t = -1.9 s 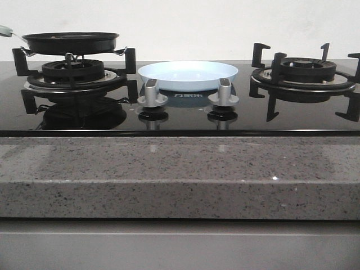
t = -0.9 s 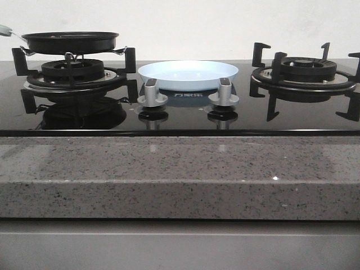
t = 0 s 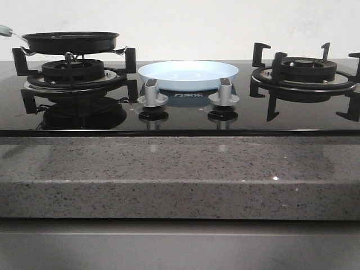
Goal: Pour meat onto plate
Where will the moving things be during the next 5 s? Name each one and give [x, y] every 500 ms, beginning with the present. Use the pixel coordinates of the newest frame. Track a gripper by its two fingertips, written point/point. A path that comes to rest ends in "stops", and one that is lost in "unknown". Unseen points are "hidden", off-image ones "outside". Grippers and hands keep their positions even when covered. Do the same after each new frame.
light blue plate: [188, 76] [188, 76] [188, 76] [188, 76] [188, 76] [188, 76] [188, 78] [191, 71] [193, 49] [197, 54] [192, 84]
robot's right gripper: outside outside outside [279, 4]/[311, 8] [230, 34]/[255, 36] [220, 61]/[242, 63] [223, 73]/[235, 74] [226, 70]/[228, 70] [237, 20]/[239, 20] [251, 42]/[252, 43] [243, 63]/[245, 63]

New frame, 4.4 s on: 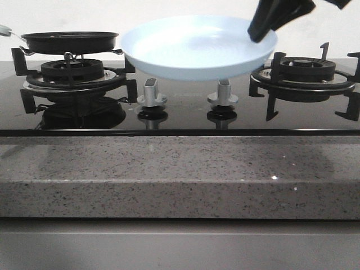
light blue plate: [199, 48] [192, 84] stops
robot's right gripper: [250, 32]/[252, 33] [243, 64]/[245, 64] stops

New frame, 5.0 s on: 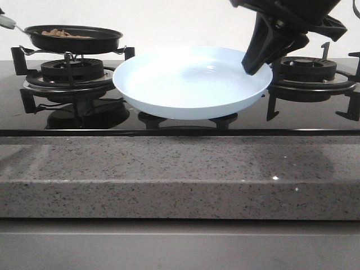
black frying pan: [72, 39] [75, 20] [79, 0] [102, 0] [126, 0] [150, 0] [143, 0] [136, 0] [91, 10] [79, 26] [78, 32]
brown meat slices: [64, 36] hidden hidden hidden hidden [162, 53] [167, 70] [172, 87] [173, 91] stops

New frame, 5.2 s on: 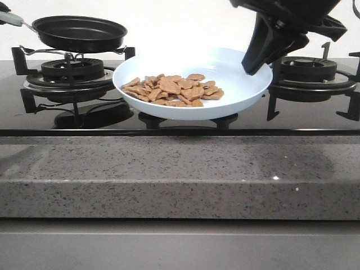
light blue plate: [192, 83] [192, 83] [192, 83] [192, 83] [192, 83] [191, 60] [188, 37] [188, 54] [188, 75] [187, 80] [187, 80]
black frying pan: [77, 34] [78, 42] stops
brown meat slices: [173, 91] [173, 91] [173, 91] [173, 91] [173, 91] [172, 66] [171, 40] [174, 57] [175, 78] [175, 82] [175, 82]
robot's right gripper: [243, 63]/[245, 64] [243, 63]/[245, 64] [243, 63]/[245, 64] [243, 63]/[245, 64] [243, 63]/[245, 64] [243, 60]/[244, 60] [243, 13]/[244, 14] [226, 43]/[227, 44] [222, 59]/[234, 62] [236, 1]/[253, 6] outside

